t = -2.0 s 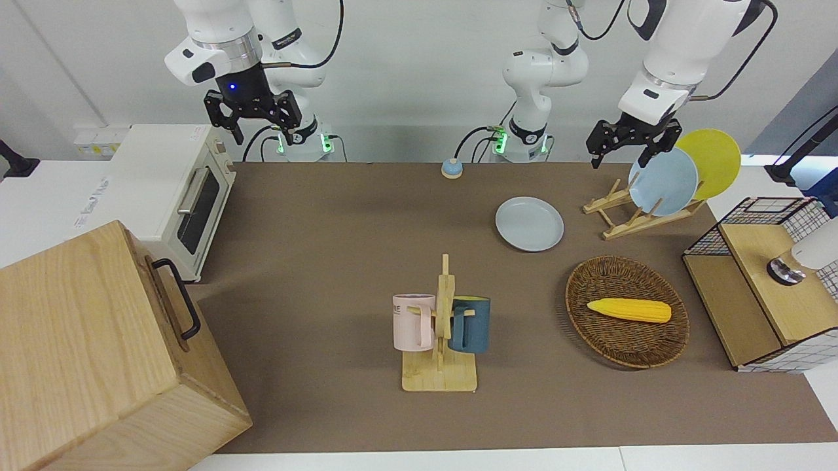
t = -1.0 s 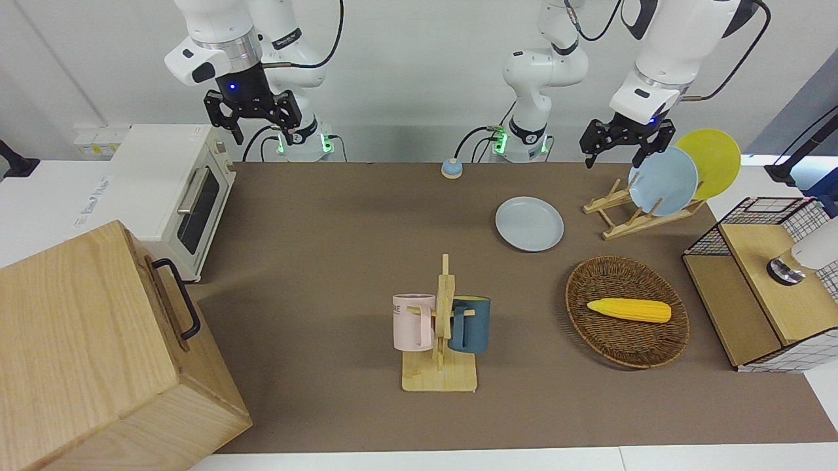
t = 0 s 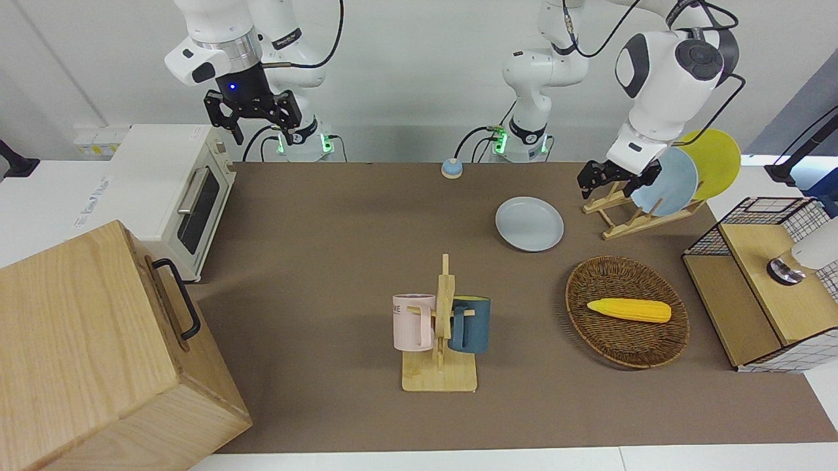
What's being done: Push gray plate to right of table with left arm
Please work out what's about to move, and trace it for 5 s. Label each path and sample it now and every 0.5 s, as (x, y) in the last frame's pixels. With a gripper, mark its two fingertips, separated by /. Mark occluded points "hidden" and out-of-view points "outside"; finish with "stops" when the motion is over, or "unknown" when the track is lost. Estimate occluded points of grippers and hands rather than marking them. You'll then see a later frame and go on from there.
gray plate: (529, 224) (529, 224) (529, 224) (529, 224) (529, 224) (529, 224) (529, 223) (529, 222) (526, 220) (503, 219) (478, 219)
robot's left gripper: (586, 196)/(624, 194) (568, 206)/(601, 204) (559, 209)/(590, 209) (554, 210)/(582, 209) (548, 208)/(576, 208) (546, 209)/(571, 209) (545, 215)/(566, 214) (554, 216)/(558, 216) (554, 216)/(556, 216) (532, 215)/(533, 215) (508, 214)/(509, 213)

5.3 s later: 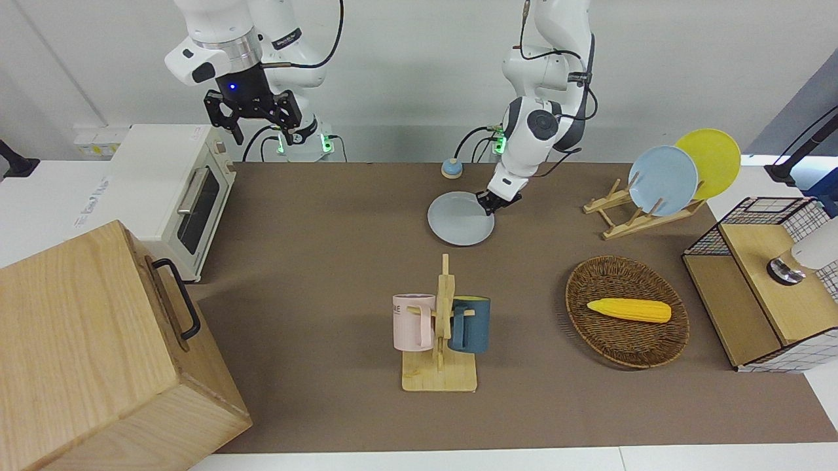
gray plate: (461, 218) (438, 219) (414, 219) (393, 217) (380, 216) (370, 216) stops
robot's left gripper: (489, 213)/(490, 213) (465, 214)/(466, 214) (442, 214)/(443, 214) (422, 211)/(423, 211) (403, 211)/(404, 210) (395, 212)/(401, 212) (385, 214)/(412, 212) (407, 207)/(436, 203) (471, 188)/(505, 184) (526, 188)/(562, 184) (564, 173)/(605, 171)

